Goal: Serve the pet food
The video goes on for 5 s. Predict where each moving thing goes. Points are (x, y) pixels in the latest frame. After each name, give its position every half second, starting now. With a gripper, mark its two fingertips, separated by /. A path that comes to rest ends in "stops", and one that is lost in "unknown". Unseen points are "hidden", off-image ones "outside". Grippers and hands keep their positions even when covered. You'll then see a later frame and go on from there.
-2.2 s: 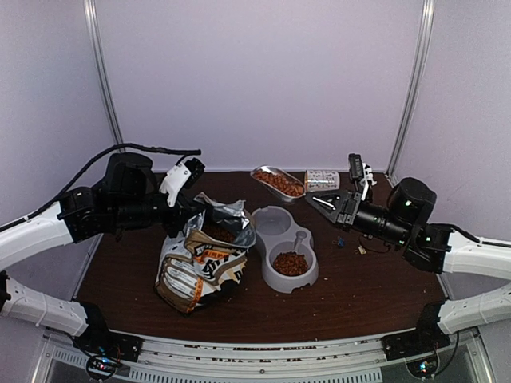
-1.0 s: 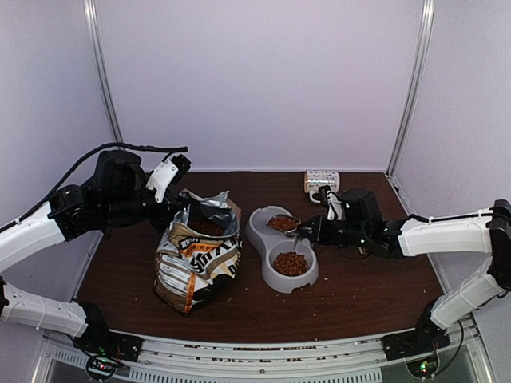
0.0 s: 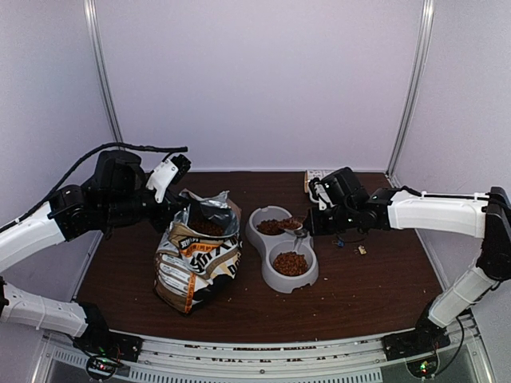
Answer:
metal scoop: (296, 225) (296, 218) (291, 220) (291, 213) (298, 197) (281, 193) (247, 222) (234, 234) hidden hidden hidden
robot's left gripper: (187, 201)/(187, 202) (187, 201)/(187, 202) (187, 202)/(187, 202) (187, 202)/(187, 202) (188, 202)/(189, 203) (192, 205)/(192, 205) (196, 207)/(196, 207) (212, 214)/(213, 215) (215, 217)/(215, 218) stops
robot's right gripper: (306, 225)/(308, 224) (300, 218)/(302, 217) (299, 220)/(301, 218) (299, 212)/(301, 210) (307, 199)/(309, 198) (298, 196)/(300, 194) (265, 227)/(267, 225) (246, 239)/(248, 237) (225, 251)/(227, 249) (243, 242)/(245, 240) (227, 243)/(228, 241)

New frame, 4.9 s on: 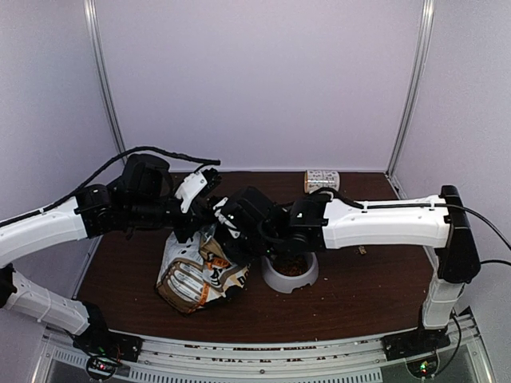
robot's left gripper: (218, 219)/(218, 219) (218, 219)/(218, 219) (219, 218)/(219, 219) (216, 216)/(216, 216) (206, 211)/(207, 211) (203, 208)/(203, 209) (201, 207)/(201, 207) (198, 205)/(199, 206) (197, 205)/(198, 205) (204, 211)/(205, 211) (215, 218)/(215, 218)
robot's right gripper: (230, 243)/(232, 241) (211, 244)/(212, 242) (211, 245)/(212, 244) (228, 240)/(230, 238) (252, 235)/(254, 234) (251, 231)/(253, 230) (245, 237)/(246, 235) (251, 235)/(253, 233) (257, 231)/(258, 229) (242, 233)/(244, 231) (228, 250)/(230, 248)

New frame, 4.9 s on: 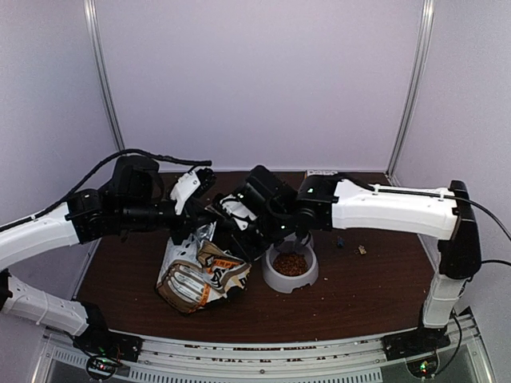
metal scoop: hidden hidden hidden hidden (229, 232) (235, 234) (236, 234) (238, 227) (250, 212) (268, 194) (288, 199)
robot's left gripper: (216, 217)/(216, 218) (215, 217)/(215, 217) (217, 218)/(218, 218) (216, 216)/(216, 217) (208, 212)/(208, 212) (205, 209)/(205, 210) (202, 208)/(202, 208) (200, 207)/(200, 207) (198, 206)/(198, 206) (196, 204)/(196, 205) (194, 204)/(194, 204)
robot's right gripper: (233, 251)/(235, 249) (220, 237)/(222, 236) (223, 234)/(225, 233) (231, 231)/(233, 230) (244, 233)/(245, 231) (249, 238)/(251, 236) (250, 243)/(252, 241) (256, 236)/(257, 234) (263, 219)/(265, 217) (279, 204)/(281, 202) (305, 200)/(307, 198)

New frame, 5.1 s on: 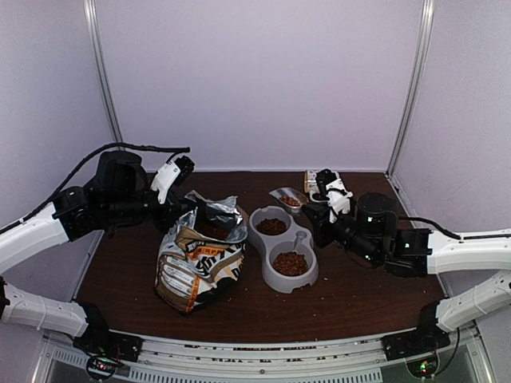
metal scoop: (294, 203) (290, 226) (288, 226) (288, 228) (298, 223) (338, 236) (349, 252) (347, 267) (343, 274) (344, 275) (348, 275)
robot's left gripper: (194, 204)/(194, 204) (194, 204)/(194, 204) (194, 204)/(194, 205) (193, 204)/(194, 205) (193, 204)/(194, 205) (193, 204)/(193, 204) (193, 204)/(193, 204) (193, 204)/(193, 204) (193, 204)/(193, 204) (193, 204)/(193, 205) (191, 216)/(191, 217)
robot's right gripper: (304, 207)/(306, 206) (297, 224)/(299, 223) (293, 221)/(295, 220) (294, 220)/(296, 219) (298, 219)/(300, 218) (345, 234)/(347, 233) (354, 254)/(356, 254) (353, 273)/(355, 272) (341, 279)/(358, 279) (340, 257)/(370, 255) (303, 209)/(332, 196)

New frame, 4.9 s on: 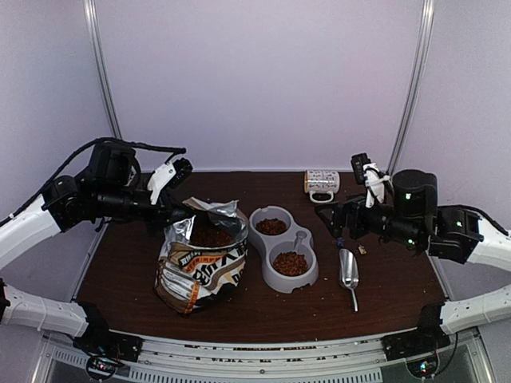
dog food bag: (201, 255) (193, 277) (205, 276) (205, 276) (205, 274) (205, 268) (207, 263) (209, 262) (215, 264) (222, 262) (224, 261)
robot's left gripper: (194, 212)/(194, 213) (179, 230)/(179, 230) (199, 232)/(199, 232) (199, 232)/(199, 232) (199, 231)/(199, 231) (188, 186)/(188, 209) (155, 190)/(164, 225) (158, 221)/(164, 240) (164, 231)/(164, 231) (171, 226)/(171, 226) (174, 225)/(174, 226)
robot's right gripper: (316, 209)/(346, 200) (296, 221)/(319, 203) (297, 255)/(308, 226) (259, 264)/(261, 234) (233, 267)/(233, 251) (243, 242)/(243, 242) (257, 228)/(257, 228) (260, 224)/(260, 224) (264, 222)/(264, 222) (279, 229)/(279, 227) (283, 203)/(296, 182)

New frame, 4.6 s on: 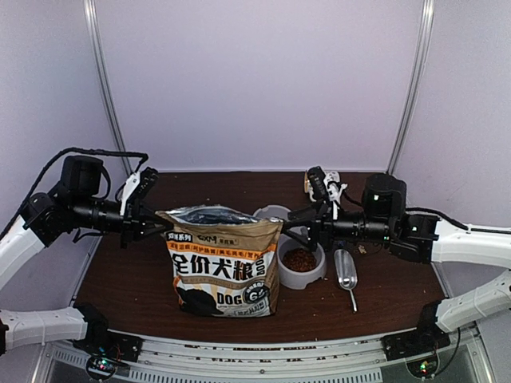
robot's left gripper: (172, 225)/(172, 225) (174, 225)/(174, 226) (175, 225)/(175, 226) (170, 224)/(170, 224) (177, 226)/(177, 226) (177, 226)/(177, 227) (178, 224)/(178, 227) (189, 214)/(188, 228) (189, 219)/(189, 220) stops
robot's right gripper: (281, 227)/(289, 215) (275, 210)/(287, 183) (249, 248)/(258, 208) (258, 227)/(258, 227) (261, 234)/(266, 221) (210, 236)/(220, 204) (209, 223)/(209, 222) (209, 223)/(209, 222) (202, 223)/(205, 216) (201, 223)/(203, 215) (214, 224)/(214, 223)

